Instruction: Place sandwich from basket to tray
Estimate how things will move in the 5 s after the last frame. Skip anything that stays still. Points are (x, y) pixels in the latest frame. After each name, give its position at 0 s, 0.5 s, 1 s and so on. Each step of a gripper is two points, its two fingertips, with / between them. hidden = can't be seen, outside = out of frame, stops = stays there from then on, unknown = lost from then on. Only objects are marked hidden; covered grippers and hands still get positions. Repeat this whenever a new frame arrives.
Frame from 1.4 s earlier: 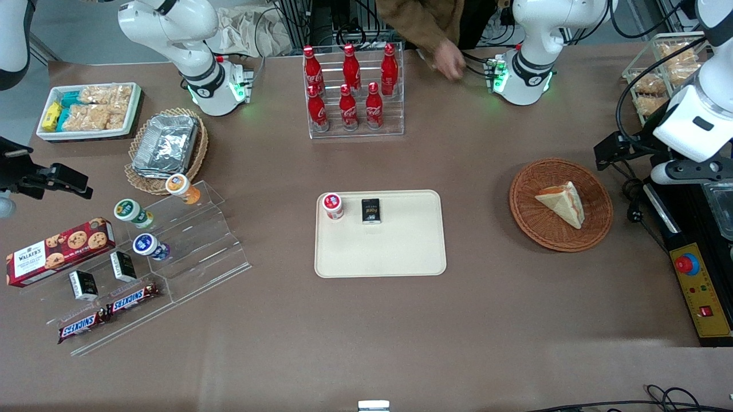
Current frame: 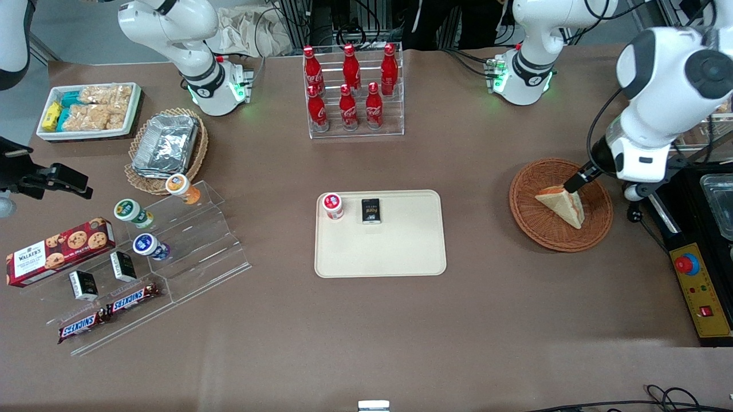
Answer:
triangular wrapped sandwich: (564, 203) (564, 203) (564, 203) (564, 202) (566, 201) (567, 200) (550, 193) (491, 196) (430, 220) (424, 237) (425, 243)
gripper: (570, 190)/(596, 169) (565, 208)/(582, 183) (569, 204)/(583, 179) (565, 201)/(578, 177) (561, 202)/(572, 181) (564, 199)/(569, 190) (564, 181)/(571, 176) (485, 171)/(494, 168) (424, 196)/(432, 194) (422, 216)/(429, 215) (420, 223)/(435, 220)

